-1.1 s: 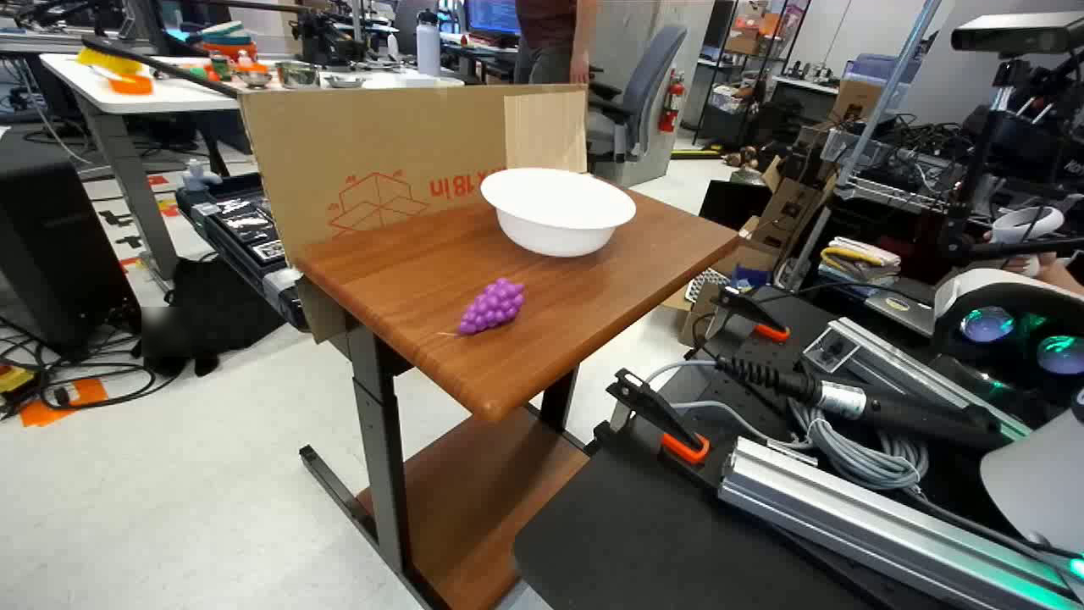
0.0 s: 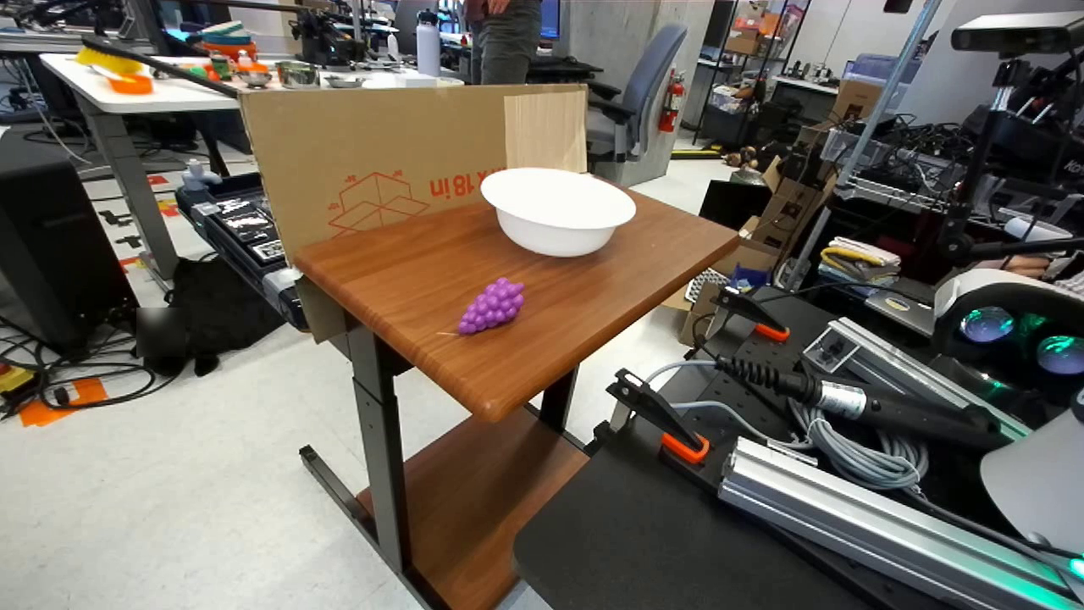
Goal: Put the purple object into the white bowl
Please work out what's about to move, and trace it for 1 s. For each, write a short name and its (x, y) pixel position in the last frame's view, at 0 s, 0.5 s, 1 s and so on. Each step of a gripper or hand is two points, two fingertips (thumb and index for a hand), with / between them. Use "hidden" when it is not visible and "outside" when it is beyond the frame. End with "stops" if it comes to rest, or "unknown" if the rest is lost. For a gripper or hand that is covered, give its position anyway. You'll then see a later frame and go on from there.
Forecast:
human hand on the right: (1026, 252)/(1004, 263) (1041, 234)/(1017, 258) (1026, 258)/(1004, 266)
gripper: (897, 12)/outside (880, 20)/outside (847, 15)/(888, 5)

